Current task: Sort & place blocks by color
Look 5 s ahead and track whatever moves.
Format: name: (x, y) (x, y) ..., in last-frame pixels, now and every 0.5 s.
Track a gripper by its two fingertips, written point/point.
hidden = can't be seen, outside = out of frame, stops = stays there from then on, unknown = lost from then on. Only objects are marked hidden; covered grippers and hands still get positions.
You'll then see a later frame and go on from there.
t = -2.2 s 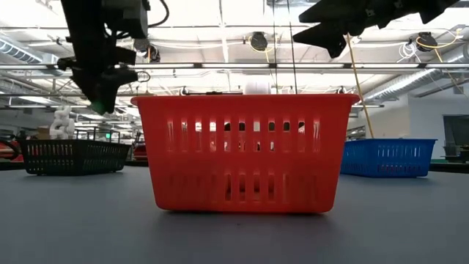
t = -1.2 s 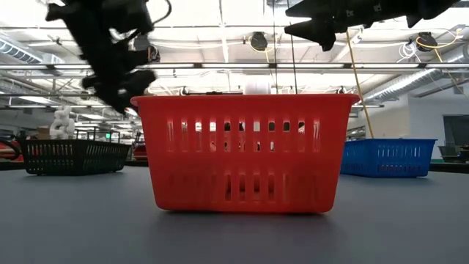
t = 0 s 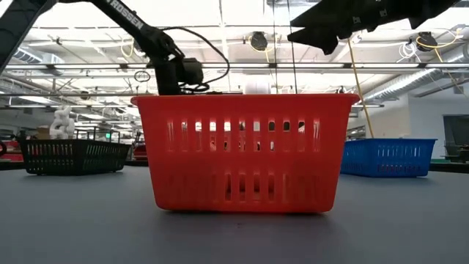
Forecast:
red block: hidden hidden hidden hidden hidden (237, 65) (241, 52) (253, 53) (260, 53) (265, 53) (267, 61)
robot's left gripper: (177, 138)/(178, 142) (183, 149)/(178, 155) (186, 156)/(180, 162) (182, 166)/(177, 169) (178, 149)/(175, 151) (235, 86)/(238, 88) (241, 46)/(243, 54) (251, 57)/(255, 64) (265, 48)/(269, 55) (265, 47)/(270, 54) (270, 52)/(271, 54)
robot's right gripper: (291, 22)/(289, 36) (294, 32)/(291, 44) (295, 35)/(292, 47) (296, 38)/(293, 49) (296, 39)/(293, 49) (295, 40)/(294, 51) (288, 30)/(291, 45) (271, 31)/(276, 46) (263, 48)/(268, 62) (263, 50)/(267, 60) (265, 58)/(266, 60)

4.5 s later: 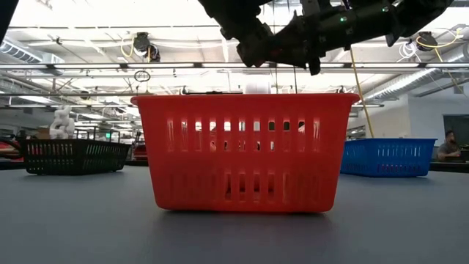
red block: (265, 53) (267, 61) (288, 68) (323, 74) (344, 87) (363, 104) (363, 108) hidden hidden hidden hidden
robot's left gripper: (265, 47)/(270, 54) (270, 52)/(271, 54) (262, 60)/(262, 62) (258, 64)/(259, 66) (248, 91)/(250, 92) (273, 84)/(274, 85) (291, 68)/(292, 67) (289, 72)/(290, 72) (289, 72)/(290, 72) (291, 70)/(292, 70) (303, 49)/(303, 48)
robot's right gripper: (263, 50)/(267, 60) (265, 58)/(266, 60) (273, 59)/(274, 61) (321, 74)/(322, 75) (340, 84)/(341, 86) (362, 101)/(363, 103) (358, 106)/(360, 108) (358, 106)/(359, 108) (358, 106)/(360, 108) (346, 94)/(349, 100) (327, 60)/(323, 69)

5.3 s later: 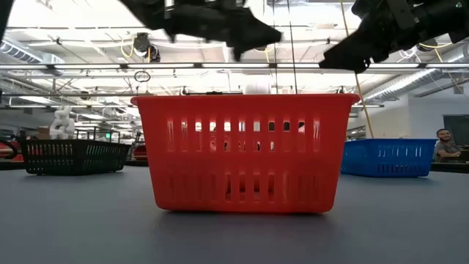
robot's left gripper: (285, 35)/(285, 33) (221, 20)/(221, 18) (183, 19)/(182, 16) (150, 21)/(149, 19) (125, 26)/(124, 23) (114, 29)/(113, 26) (112, 32)/(111, 30) (113, 54)/(111, 52) (111, 42)/(109, 40) (111, 47)/(110, 45) (111, 59)/(109, 57)
robot's right gripper: (325, 55)/(321, 64) (320, 30)/(316, 41) (330, 28)/(325, 41) (354, 39)/(347, 51) (364, 64)/(356, 75) (379, 60)/(368, 72) (371, 64)/(361, 77) (370, 70)/(360, 81) (370, 79)/(360, 89) stops

